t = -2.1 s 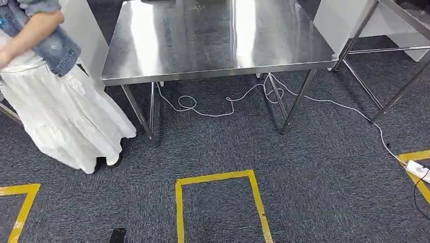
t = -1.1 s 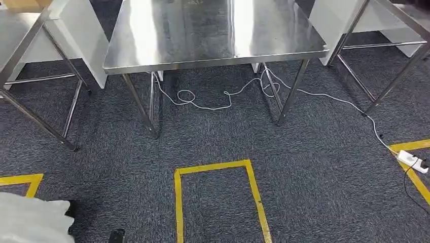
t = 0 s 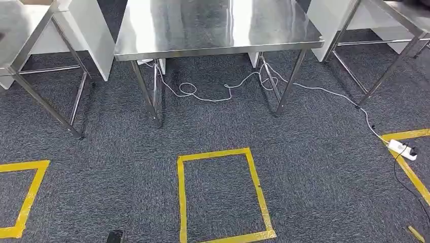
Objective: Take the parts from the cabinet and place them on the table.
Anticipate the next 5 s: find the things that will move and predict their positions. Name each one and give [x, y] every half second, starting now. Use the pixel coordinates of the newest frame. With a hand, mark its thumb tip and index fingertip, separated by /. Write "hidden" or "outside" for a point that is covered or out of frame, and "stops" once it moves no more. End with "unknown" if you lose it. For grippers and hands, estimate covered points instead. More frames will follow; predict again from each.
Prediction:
left black robot hand: [117, 232]/[111, 242] [117, 233]/[110, 242] [116, 233]/[110, 242] [118, 232]/[112, 242] [125, 240]/[118, 242] outside outside outside outside outside outside
left hand of man in white shirt: outside outside outside outside [394, 92]/[388, 91] [351, 68]/[346, 68] [307, 53]/[302, 53] [269, 40]/[265, 40] [220, 36]/[216, 37] [179, 37]/[175, 39] [133, 48]/[129, 50]
right hand of man in white shirt: outside outside outside outside outside outside [392, 54]/[394, 58] [345, 32]/[347, 36] [287, 20]/[290, 23] [242, 14]/[245, 17] [195, 17]/[198, 21]

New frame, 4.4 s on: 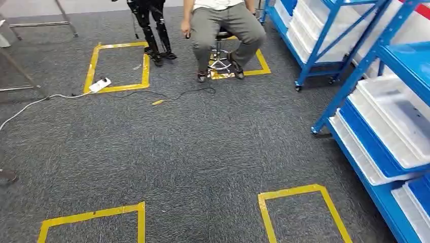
left hand of man in white shirt: [188, 34]/[185, 36] [142, 46]/[138, 48] [96, 58]/[92, 60] [50, 69]/[46, 72] [35, 72]/[30, 76] [37, 72]/[32, 76] [37, 72]/[31, 76] [26, 79]/[21, 82] [10, 84]/[6, 88] [9, 81]/[4, 85] [18, 88]/[12, 91]
right hand of man in white shirt: [251, 13]/[254, 16] [204, 17]/[207, 20] [157, 20]/[160, 24] [110, 24]/[114, 28] [94, 23]/[98, 27] [96, 24]/[101, 27] [97, 24]/[101, 28] [85, 28]/[90, 31] [72, 31]/[76, 34] [73, 26]/[77, 29] [78, 33]/[82, 36]

